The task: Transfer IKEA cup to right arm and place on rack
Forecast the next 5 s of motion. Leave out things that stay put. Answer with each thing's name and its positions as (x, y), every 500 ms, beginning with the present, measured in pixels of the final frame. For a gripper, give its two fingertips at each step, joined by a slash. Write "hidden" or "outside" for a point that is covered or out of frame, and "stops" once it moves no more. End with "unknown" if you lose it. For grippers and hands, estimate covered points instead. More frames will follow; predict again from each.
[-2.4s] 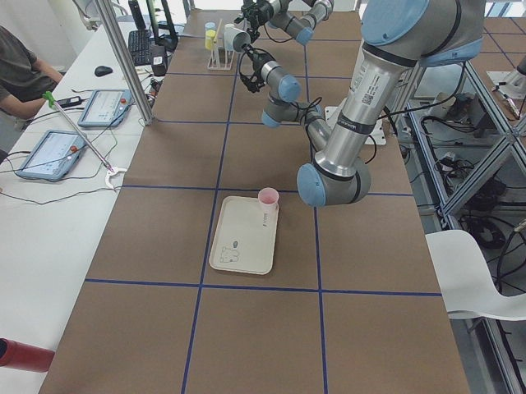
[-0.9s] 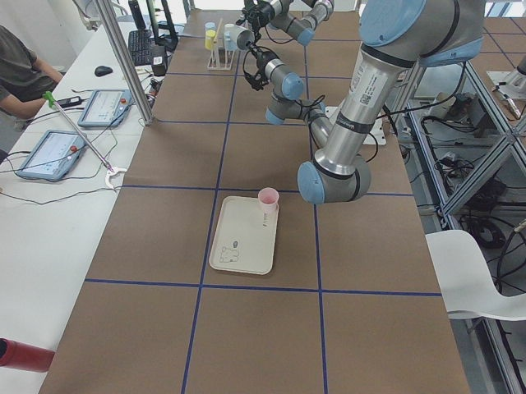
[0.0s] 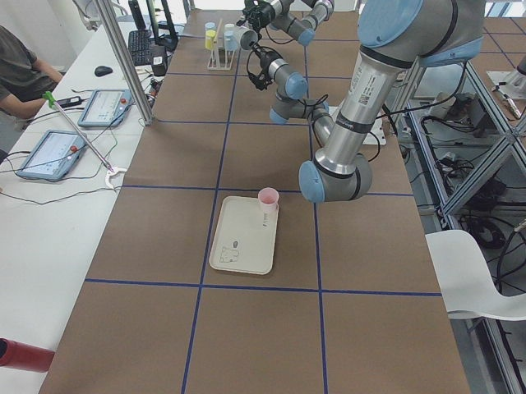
grey cup: (247, 38) (247, 38) (247, 37) (247, 36) (238, 35) (229, 34) (223, 27) (216, 17) (220, 19) (224, 22) (228, 25)
robot's left gripper: (252, 44)/(251, 44) (253, 44)/(252, 44) (255, 46)/(251, 41) (260, 51)/(249, 37) (260, 50)/(249, 36) (260, 51)/(250, 35) (258, 54)/(250, 36) (253, 58)/(249, 36) (246, 63)/(244, 40) (244, 67)/(243, 44) (244, 68)/(243, 45)
robot's right gripper: (238, 27)/(242, 46) (238, 27)/(242, 46) (238, 30)/(241, 44) (236, 28)/(239, 42) (231, 26)/(234, 39) (218, 24)/(221, 33) (210, 16)/(213, 20) (210, 14)/(214, 11) (219, 17)/(224, 11) (223, 22)/(227, 15) (221, 29)/(225, 22)

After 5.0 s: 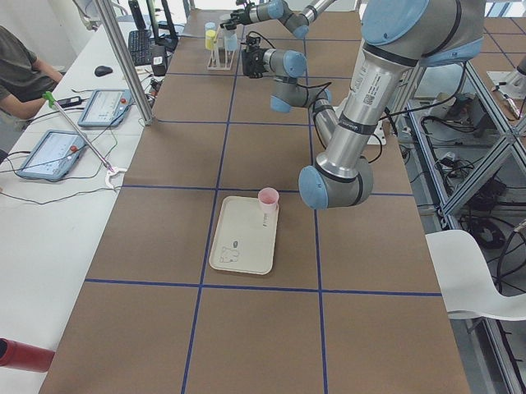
grey cup: (228, 25) (227, 29) (227, 33) (227, 37) (227, 40) (227, 44) stops
robot's left gripper: (244, 68)/(243, 45) (244, 69)/(242, 46) (244, 71)/(243, 48) (245, 71)/(243, 48) (244, 71)/(243, 48) (244, 71)/(243, 48) (244, 76)/(243, 53) (240, 100)/(243, 78) (242, 141)/(252, 123) (246, 174)/(259, 157) (245, 198)/(259, 183)
robot's right gripper: (221, 29)/(225, 22) (221, 33)/(225, 26) (221, 36)/(225, 28) (222, 37)/(225, 30) (222, 41)/(227, 31) (222, 41)/(226, 32) (223, 33)/(227, 22) (233, 27)/(235, 17) (246, 33)/(245, 26) (247, 38)/(247, 35) (238, 39)/(241, 42)

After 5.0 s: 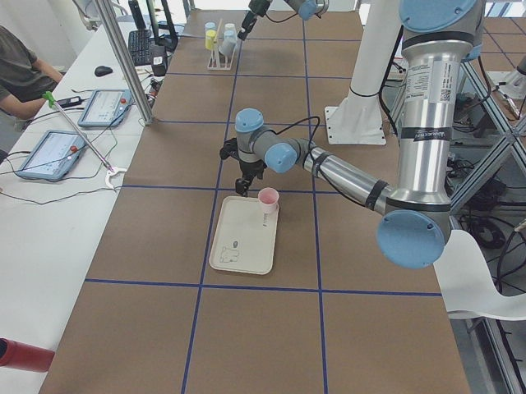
pink cup: (268, 200) (268, 200) (268, 200) (268, 200) (268, 200) (268, 200) (268, 200) (268, 200) (268, 200) (264, 194) (260, 187)
robot's left gripper: (245, 198)/(259, 182) (246, 204)/(260, 189) (246, 210)/(260, 194) (247, 211)/(261, 195) (250, 213)/(263, 197) (252, 213)/(266, 197) (255, 213)/(267, 198) (260, 210)/(266, 203) (262, 208)/(266, 204) (264, 203)/(265, 202) (261, 190)/(261, 190)

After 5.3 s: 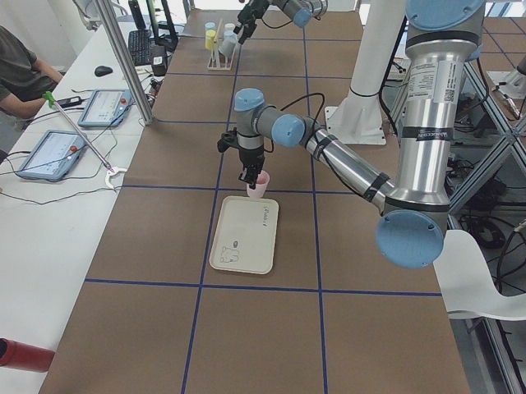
pink cup: (258, 184) (239, 162) (211, 130) (202, 107) (203, 89) (209, 75) (219, 65) (229, 55) (231, 52) stops
robot's left gripper: (247, 184)/(247, 184) (220, 155)/(220, 155) (209, 132)/(209, 131) (207, 110)/(207, 110) (211, 90)/(211, 90) (221, 74)/(221, 74) (235, 66)/(235, 66) (241, 60)/(240, 60) (237, 59)/(236, 59) (237, 61)/(237, 60) (241, 58)/(241, 58)
robot's right gripper: (236, 34)/(240, 44) (236, 33)/(241, 43) (236, 33)/(241, 43) (236, 32)/(241, 42) (232, 24)/(238, 39) (231, 20)/(236, 39) (232, 23)/(237, 43) (234, 31)/(239, 51) (234, 36)/(239, 55) stops

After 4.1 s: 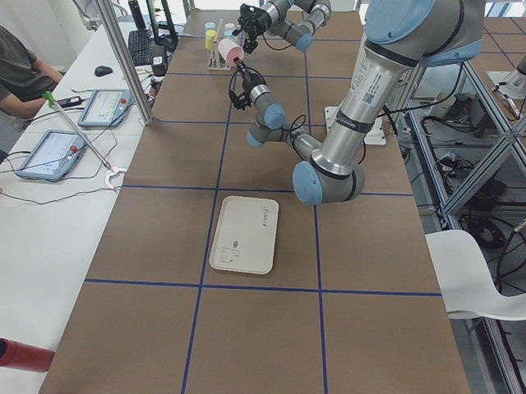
pink cup: (231, 52) (233, 51) (236, 50) (237, 50) (239, 49) (239, 48) (240, 47) (240, 47) (241, 47) (237, 44) (233, 41)
robot's left gripper: (236, 60)/(236, 59) (238, 60)/(238, 60) (242, 58)/(242, 58) (242, 56)/(242, 55) (243, 56)/(243, 55) (244, 55)/(244, 55) (245, 55)/(244, 55) (245, 54)/(245, 54) (246, 54)/(245, 53) (249, 58)/(245, 48) (252, 61)/(245, 47)
robot's right gripper: (234, 37)/(239, 55) (232, 36)/(236, 53) (231, 36)/(235, 54) (231, 37)/(235, 55) (231, 37)/(235, 55) (231, 37)/(235, 55) (231, 37)/(235, 55) (231, 37)/(235, 55) (230, 41)/(233, 54) (229, 39)/(232, 52) (226, 36)/(228, 49)

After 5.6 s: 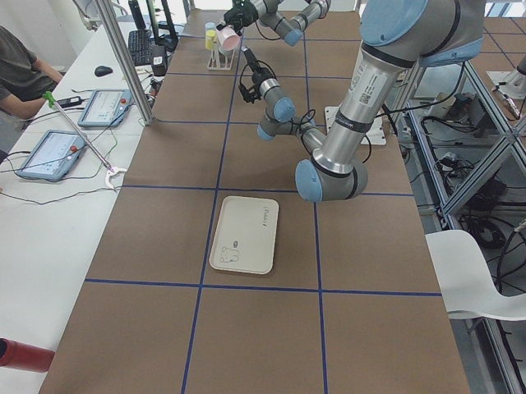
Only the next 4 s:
pink cup: (228, 38) (215, 26) (208, 19) (205, 18) (202, 17) (201, 20) (200, 25) (201, 29) (203, 31)
robot's left gripper: (250, 63)/(243, 48) (245, 68)/(241, 51) (241, 70)/(239, 51) (237, 77)/(239, 54) (224, 104)/(231, 81) (215, 122)/(226, 100) stops
robot's right gripper: (217, 30)/(219, 40) (205, 19)/(208, 25) (198, 15)/(204, 14) (195, 15)/(200, 9) (193, 15)/(198, 8) (192, 21)/(197, 15) (192, 28)/(197, 22) (193, 29)/(197, 22) (195, 32)/(199, 25)

